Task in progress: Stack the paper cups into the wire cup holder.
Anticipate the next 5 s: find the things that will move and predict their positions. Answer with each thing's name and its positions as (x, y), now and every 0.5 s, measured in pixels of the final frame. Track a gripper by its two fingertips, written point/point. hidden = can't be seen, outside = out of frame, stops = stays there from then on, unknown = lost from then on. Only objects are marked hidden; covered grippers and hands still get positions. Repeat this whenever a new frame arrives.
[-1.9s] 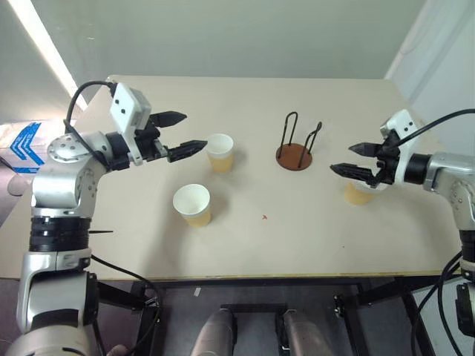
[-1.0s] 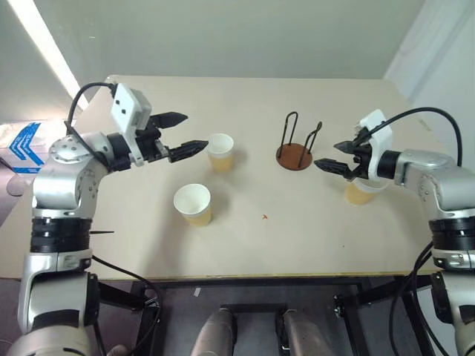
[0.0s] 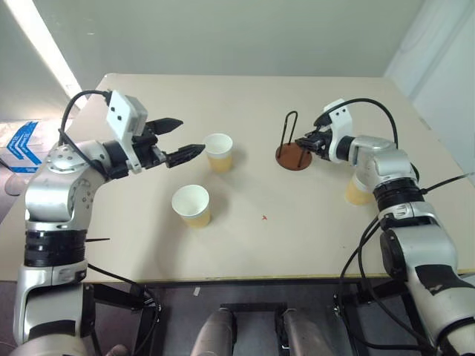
wire cup holder with brown base: (296, 145) (292, 142) (270, 186) (262, 197) stops
yellow and white paper cup: (193, 205) (193, 205) (193, 205) (193, 205) (193, 205) (193, 205) (193, 205) (193, 205) (206, 170) (232, 144) (261, 149)
left gripper: (184, 122)/(206, 146) (183, 119)/(206, 144) (219, 150)/(227, 185) (224, 158)/(231, 195) (221, 165)/(227, 200) (202, 192)/(202, 233) (195, 200)/(194, 239) (197, 212)/(199, 225) (203, 175)/(214, 188) (223, 144)/(239, 162) (254, 147)/(265, 166)
right gripper: (304, 135)/(294, 141) (298, 132)/(295, 135) (276, 178)/(273, 183) (270, 190)/(267, 196) (287, 190)/(281, 212) (315, 182)/(306, 206) (320, 175)/(311, 199) (323, 168)/(313, 194) (323, 169)/(315, 197) (323, 176)/(315, 206) (331, 184)/(319, 214)

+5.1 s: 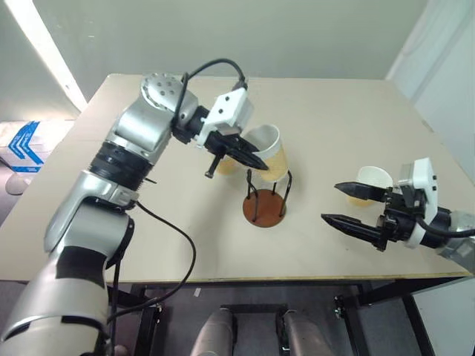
yellow and white paper cup: (266, 153) (268, 170) (275, 191) (272, 191) (272, 191) (268, 191) stops
yellow and white paper cup: (371, 185) (371, 185) (371, 185) (371, 185) (371, 185) (359, 146) (323, 122) (277, 152) (274, 173) (270, 184) (269, 186)
left gripper: (260, 151)/(269, 169) (264, 162)/(267, 182) (274, 151)/(262, 185) (226, 105)/(229, 142) (205, 137)/(212, 171) (200, 141)/(206, 173) (198, 146)/(204, 176) (200, 146)/(206, 177) (208, 143)/(211, 178) (214, 141)/(216, 178) (218, 133)/(223, 168)
right gripper: (334, 186)/(321, 216) (347, 171)/(330, 198) (364, 150)/(341, 174) (375, 168)/(361, 199) (367, 176)/(358, 202) (360, 147)/(349, 164) (325, 134)/(318, 145) (280, 166)/(278, 175) (274, 182)/(277, 191) (263, 171)/(272, 193) (293, 113)/(288, 133)

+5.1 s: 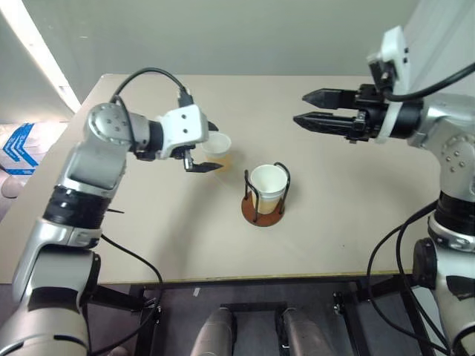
yellow and white paper cup: (218, 153) (219, 151) (220, 149) (225, 146) (240, 132) (257, 133) (275, 148) (276, 160) (272, 173) (275, 183) (275, 183)
left gripper: (219, 131)/(224, 165) (221, 136)/(223, 163) (221, 142)/(221, 158) (224, 146)/(225, 156) (237, 134)/(241, 147) (253, 135)/(259, 151) (271, 149)/(276, 164) (272, 162)/(274, 177) (271, 171)/(264, 188) (268, 131)/(257, 167) (223, 89)/(233, 127)
right gripper: (301, 99)/(292, 119) (315, 113)/(305, 132) (321, 119)/(311, 138) (329, 127)/(319, 150) (337, 141)/(330, 179) (340, 156)/(334, 200) (345, 154)/(336, 195) (346, 153)/(336, 194) (343, 154)/(334, 195) (347, 147)/(337, 184) (359, 134)/(344, 162)

